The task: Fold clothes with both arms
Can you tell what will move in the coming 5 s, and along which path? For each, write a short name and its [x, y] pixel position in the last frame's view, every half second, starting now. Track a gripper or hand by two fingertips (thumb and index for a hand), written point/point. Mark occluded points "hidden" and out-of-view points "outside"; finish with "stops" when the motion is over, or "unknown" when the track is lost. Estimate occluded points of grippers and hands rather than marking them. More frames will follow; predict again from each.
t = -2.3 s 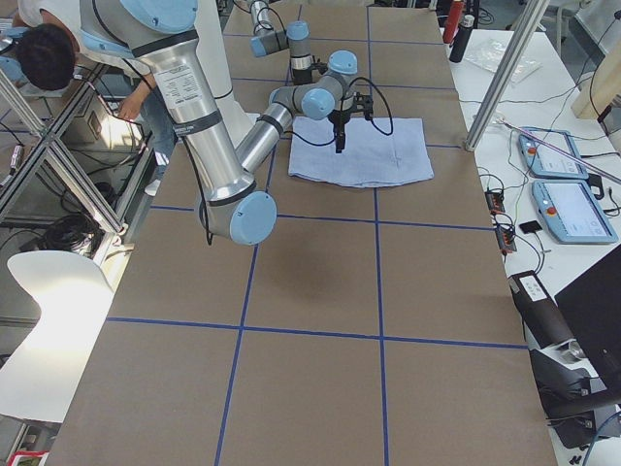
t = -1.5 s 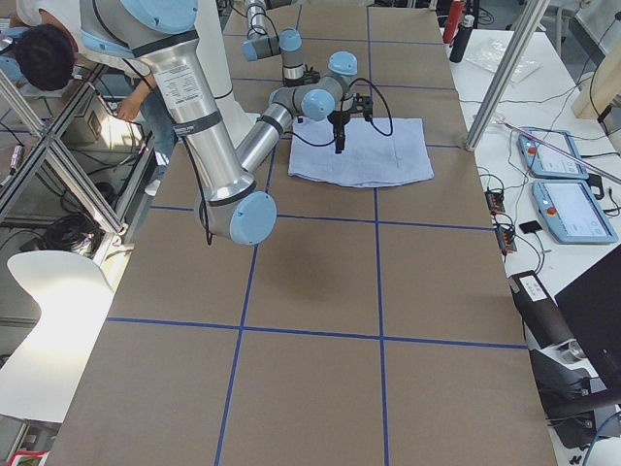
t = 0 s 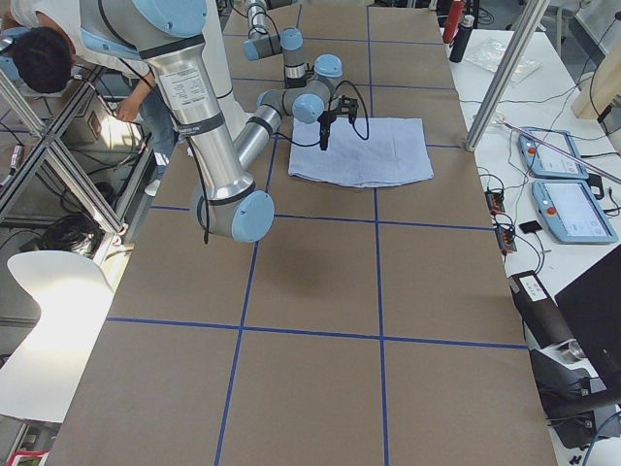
human hand: [117, 110]/[121, 122] [115, 110]/[118, 122] [102, 101]/[102, 112] [84, 88]/[80, 96] [57, 80]/[54, 89] [32, 73]/[28, 82] [31, 73]/[27, 82] [31, 72]/[27, 81] [32, 72]/[27, 81] [33, 79]/[29, 88] [34, 89]/[32, 99]
robot's right gripper: [325, 131]/[323, 150] [309, 135]/[301, 152] [306, 144]/[295, 159] [305, 151]/[293, 164] [302, 156]/[290, 168] [300, 155]/[288, 168] [297, 156]/[285, 168] [296, 156]/[284, 169] [295, 158]/[287, 167] [295, 160]/[294, 161] [296, 155]/[296, 156]

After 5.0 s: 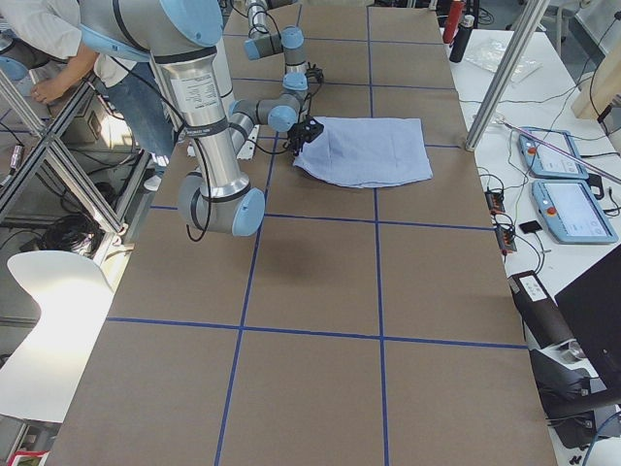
light blue cloth: [361, 151] [348, 151] [335, 151] [330, 149] [328, 146] [328, 145] [332, 147] [337, 148] stops
human hand: [34, 88]/[32, 98] [31, 93]/[30, 103] [29, 97]/[28, 108] [23, 94]/[22, 103] [18, 89]/[13, 97] [15, 87]/[9, 94] [20, 92]/[15, 100] [24, 96]/[20, 106] stops
robot's left gripper: [303, 119]/[303, 119] [300, 113]/[300, 113] [286, 104]/[286, 104] [267, 88]/[267, 88] [284, 83]/[284, 83] [322, 83]/[322, 83] [349, 101]/[349, 101] [362, 113]/[362, 113] [365, 115]/[365, 115] [370, 104]/[375, 110] [371, 91]/[376, 99]
robot's right gripper: [296, 156]/[296, 156] [290, 151]/[290, 151] [266, 136]/[266, 136] [256, 124]/[256, 124] [285, 119]/[285, 120] [316, 120]/[316, 120] [344, 134]/[344, 134] [360, 147]/[360, 147] [364, 148]/[364, 148] [371, 142]/[365, 152] [374, 127]/[365, 144]

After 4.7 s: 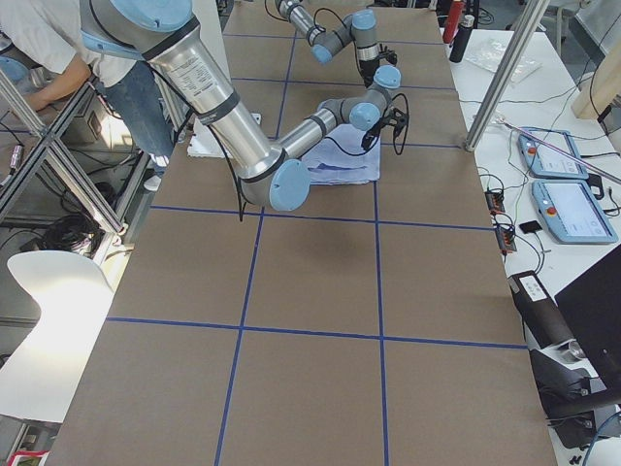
robot's left gripper: [372, 100]/[377, 107] [370, 80]/[375, 88] [381, 38]/[381, 48] outside/[378, 10] outside outside outside outside outside outside outside
robot's right gripper: [373, 137]/[366, 149] [375, 126]/[367, 144] [388, 152]/[385, 173] [401, 196]/[405, 220] [382, 249]/[390, 279] [360, 279]/[364, 312] [352, 287]/[354, 320] [345, 293]/[345, 326] stops

